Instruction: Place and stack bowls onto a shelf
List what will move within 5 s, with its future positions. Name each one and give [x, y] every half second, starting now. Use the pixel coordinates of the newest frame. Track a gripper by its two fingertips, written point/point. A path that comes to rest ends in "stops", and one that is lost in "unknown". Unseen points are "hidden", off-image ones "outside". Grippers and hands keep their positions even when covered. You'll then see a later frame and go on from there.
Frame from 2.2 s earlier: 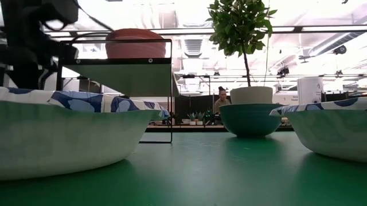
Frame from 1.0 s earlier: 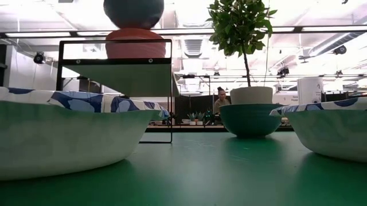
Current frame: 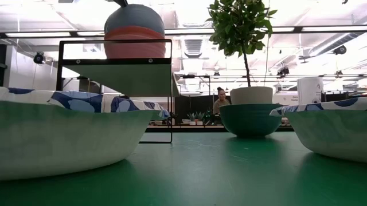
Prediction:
gray-blue bowl: [134, 28] [134, 28] [134, 28] [134, 28] [134, 29] [134, 39] stops
blue-patterned paper bowl: [353, 129] [353, 129] [353, 129] [353, 129] [353, 129] [353, 129] [353, 129] [352, 129] [352, 129] [352, 129] [335, 117]
robot's left gripper: [126, 8]/[124, 6] outside outside outside [147, 6]/[148, 5] [146, 4]/[146, 3] outside outside outside outside outside
robot's right gripper: outside outside outside outside outside outside outside [234, 15]/[234, 15] [294, 51]/[293, 54] [312, 83]/[306, 88] [318, 116]/[312, 118]

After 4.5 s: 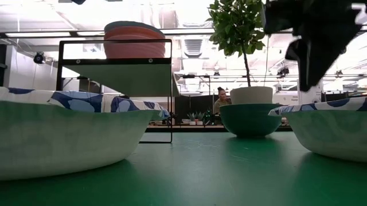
blue-patterned paper bowl: [352, 129] [335, 117] [319, 104] [287, 80] [229, 41] [214, 35] [211, 24] [205, 18] [193, 10] [181, 2] hidden
robot's right gripper: [312, 83]/[306, 88] [318, 116]/[312, 118] [307, 112]/[306, 112] [266, 33]/[266, 33] [237, 10]/[237, 10] outside outside outside outside outside outside

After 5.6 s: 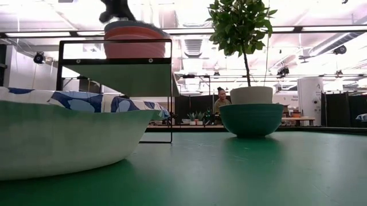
robot's left gripper: [135, 22]/[135, 22] [138, 46]/[138, 46] [138, 51]/[138, 51] [137, 55]/[140, 52] [134, 48]/[136, 46] [126, 57]/[126, 57] [126, 70]/[126, 70] [123, 42]/[123, 42] [102, 5]/[102, 5] outside outside
robot's right gripper: outside outside outside outside outside outside outside outside [237, 26]/[243, 31] [235, 79]/[237, 78] [244, 121]/[245, 118]

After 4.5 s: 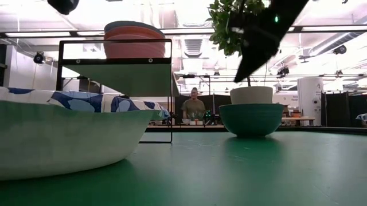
teal ribbed bowl: [251, 120] [251, 120] [226, 66] [202, 12] [182, 2] [165, 4] [147, 5] [141, 17] [136, 27] stops
robot's right gripper: [235, 79]/[237, 78] [244, 121]/[245, 118] [232, 95]/[232, 95] outside outside outside outside [130, 8]/[131, 8] [125, 3]/[129, 4] outside outside

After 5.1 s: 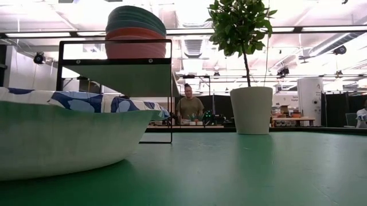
blue-patterned paper bowl: [57, 133] [57, 133] [57, 133] [57, 133] [57, 133] [57, 133] [57, 133] [57, 133] hidden hidden [136, 8]
robot's left gripper: outside outside [139, 15]/[139, 15] outside outside outside outside/[4, 91] outside/[3, 122] outside outside outside
robot's right gripper: outside outside [201, 4]/[201, 5] [202, 5]/[201, 7] [224, 6]/[223, 7] [238, 4]/[237, 5] [250, 0]/[249, 2] outside outside outside outside

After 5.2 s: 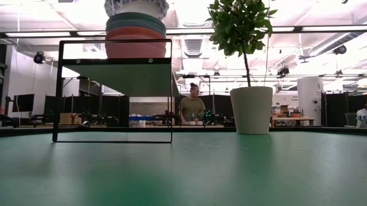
blue-patterned paper bowl: [136, 8] [144, 35] [149, 55] [151, 64] [151, 66] [152, 68] [153, 71] stops
robot's left gripper: [116, 2]/[116, 2] [134, 35]/[134, 35] [138, 55]/[138, 54] [136, 53]/[139, 51] [139, 48]/[141, 46] [147, 62]/[147, 61] [146, 74]/[147, 74] [142, 25]/[142, 24] outside outside outside
robot's right gripper: outside outside outside outside outside outside outside outside [263, 18]/[262, 20] [300, 15]/[301, 18] [317, 37]/[319, 39]

